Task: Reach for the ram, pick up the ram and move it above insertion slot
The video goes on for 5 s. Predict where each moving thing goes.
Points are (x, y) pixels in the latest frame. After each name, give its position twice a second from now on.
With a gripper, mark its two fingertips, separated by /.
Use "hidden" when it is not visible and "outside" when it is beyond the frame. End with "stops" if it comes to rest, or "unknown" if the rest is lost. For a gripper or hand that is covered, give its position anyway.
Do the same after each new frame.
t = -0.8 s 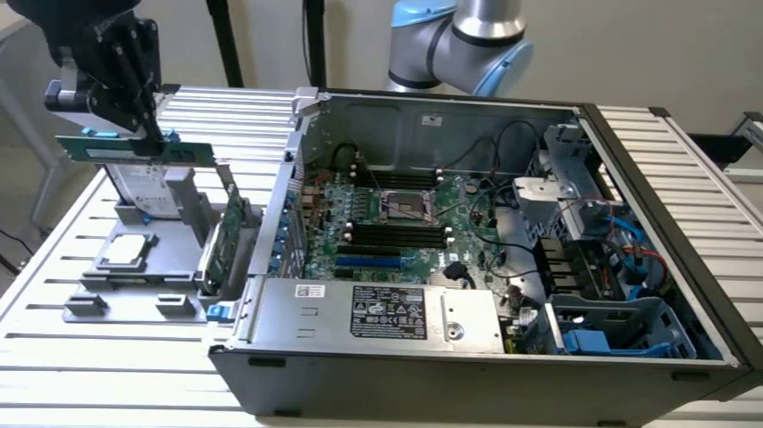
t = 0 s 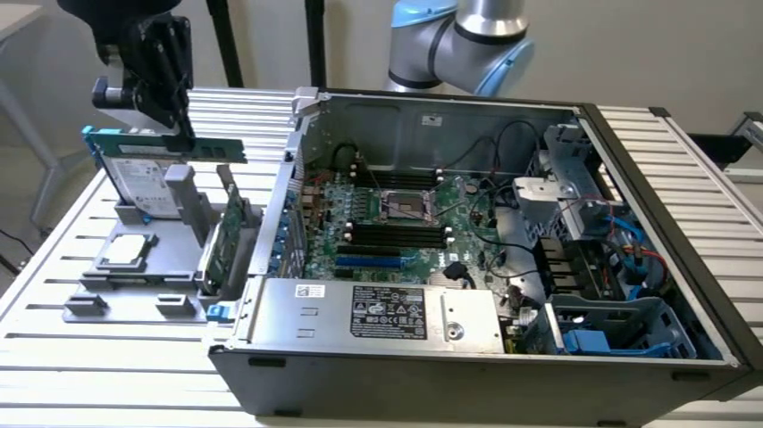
green RAM stick: (168, 147) (192, 145) (216, 143) (239, 140) (260, 137) (280, 133) (295, 128) (308, 123) (321, 118) (341, 115) (362, 116)
gripper: (198, 145)/(197, 147) (220, 143)/(219, 145) (245, 141)/(244, 144) (269, 139)/(269, 142) (291, 137)/(291, 139) (309, 133)/(309, 135) (323, 127)/(323, 129) (336, 122)/(336, 124) (348, 117)/(348, 119) (364, 114)/(364, 116) (384, 116)/(384, 118)

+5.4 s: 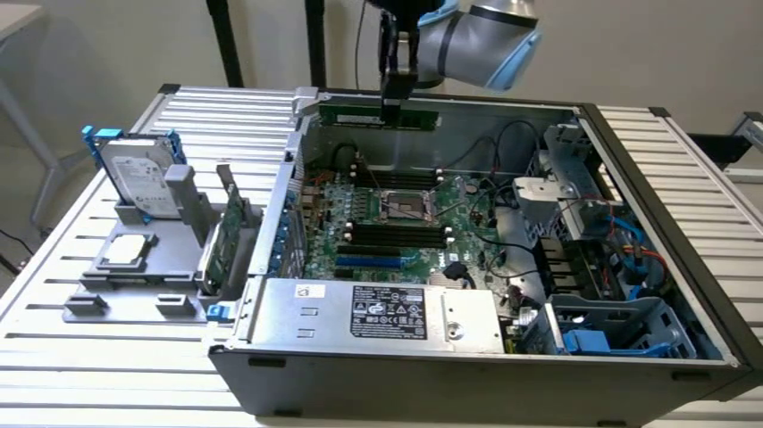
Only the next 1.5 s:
green RAM stick: (378, 118) (393, 118) (401, 117) (403, 117)
gripper: (399, 118)/(399, 120) (415, 118)/(416, 120) (421, 117)/(422, 119) (423, 117)/(423, 119)

